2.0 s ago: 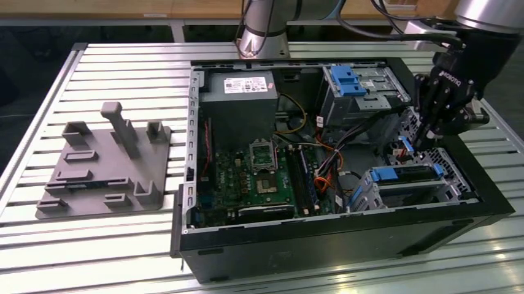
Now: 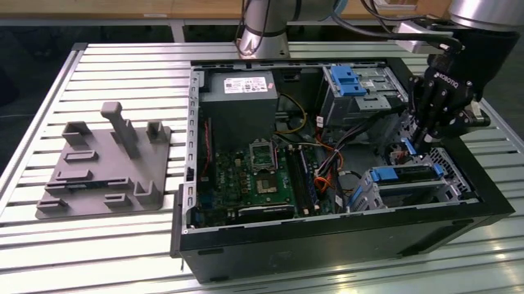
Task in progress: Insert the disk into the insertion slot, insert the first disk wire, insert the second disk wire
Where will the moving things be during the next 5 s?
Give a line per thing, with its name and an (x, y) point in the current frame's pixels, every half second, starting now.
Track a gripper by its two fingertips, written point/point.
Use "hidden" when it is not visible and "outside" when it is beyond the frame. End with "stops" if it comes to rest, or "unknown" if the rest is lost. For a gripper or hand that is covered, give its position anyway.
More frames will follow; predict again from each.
gripper: (416, 149)/(418, 152) (418, 151)/(420, 154) (421, 153)/(424, 156) (422, 157)/(425, 160) (421, 157)/(424, 161) stops

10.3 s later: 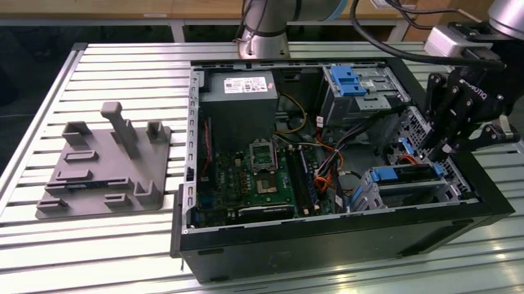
gripper: (426, 150)/(434, 160) (430, 145)/(438, 156) (433, 141)/(442, 151) (434, 139)/(443, 148) (434, 137)/(443, 146) (431, 133)/(447, 148) (430, 132)/(448, 148) (429, 131)/(447, 148) (429, 131)/(447, 148) (428, 130)/(446, 146) (423, 124)/(441, 139)

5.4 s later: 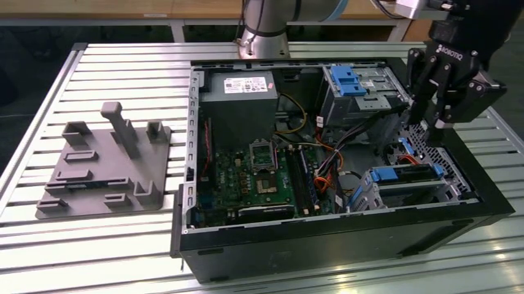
gripper: (413, 126)/(430, 140) (406, 129)/(423, 143) (403, 129)/(420, 142) (400, 129)/(417, 141) (399, 133)/(417, 145) (398, 136)/(415, 147) (398, 137)/(415, 148) (397, 138)/(414, 148) (398, 139)/(415, 149) (398, 141)/(414, 150) (400, 144)/(411, 150)

